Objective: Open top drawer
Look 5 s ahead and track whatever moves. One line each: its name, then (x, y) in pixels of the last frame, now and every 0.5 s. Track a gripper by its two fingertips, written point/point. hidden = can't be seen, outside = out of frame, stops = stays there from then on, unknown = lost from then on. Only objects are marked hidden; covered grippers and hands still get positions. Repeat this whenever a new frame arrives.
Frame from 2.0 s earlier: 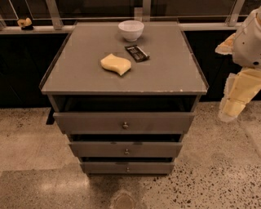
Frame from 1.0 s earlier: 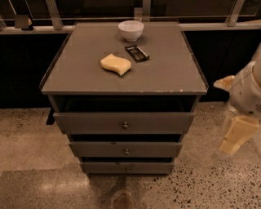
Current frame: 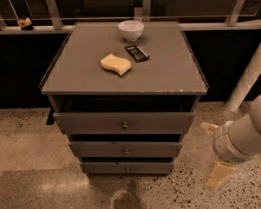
robot gripper: (201, 125)/(208, 188) (196, 121)/(202, 178) (191, 120)/(199, 175) (176, 115)/(187, 166) (167, 109)/(178, 159) (167, 107)/(177, 154) (167, 104)/(175, 149) (165, 104)/(175, 149) (167, 105)/(175, 149) (169, 106)/(175, 147) (169, 108)/(172, 139)

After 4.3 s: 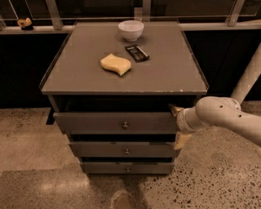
grey top drawer: (124, 115) (124, 115) (124, 116) (124, 116) (124, 116) (124, 116) (124, 117) (124, 118) (124, 119) stops
robot gripper: (169, 105)/(175, 149) (169, 107)/(173, 141) (169, 109)/(170, 133) (168, 110)/(169, 128) (168, 110)/(169, 128) (169, 111)/(169, 128) (169, 112)/(170, 129) (169, 113)/(170, 130) (169, 116)/(170, 132) (170, 118)/(171, 134) (170, 118)/(171, 135)

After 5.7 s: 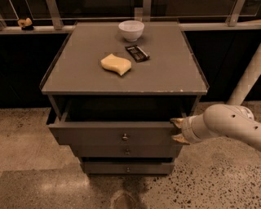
grey top drawer: (123, 122) (123, 123) (123, 123) (123, 124) (123, 125) (123, 125) (123, 126) (122, 127) (122, 128) (122, 129) (122, 131)
robot gripper: (170, 120)/(172, 137) (171, 121)/(172, 138) (171, 122)/(172, 140) (171, 123)/(173, 141) (172, 124)/(173, 142) (172, 125)/(173, 143) (172, 127)/(174, 145) (172, 129)/(174, 147) (172, 130)/(174, 148) (173, 132)/(175, 151) (173, 134)/(176, 153)

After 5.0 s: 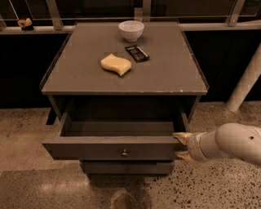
grey top drawer: (122, 131) (122, 132) (122, 133) (122, 133) (122, 134) (122, 135) (122, 135) (121, 136) (121, 138) stops
robot gripper: (173, 134)/(176, 153) (174, 137)/(176, 156) (174, 138)/(177, 157) (174, 139)/(177, 158) (174, 140)/(177, 159) (174, 142)/(177, 161) (175, 142)/(177, 162) (175, 144)/(178, 164) (176, 146)/(179, 166) stops

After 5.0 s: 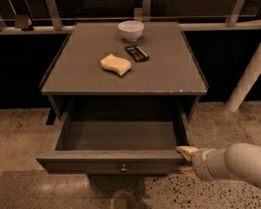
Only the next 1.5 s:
robot gripper: (176, 148)/(179, 168) (177, 150)/(179, 170) (177, 150)/(179, 170) (177, 150)/(188, 180)

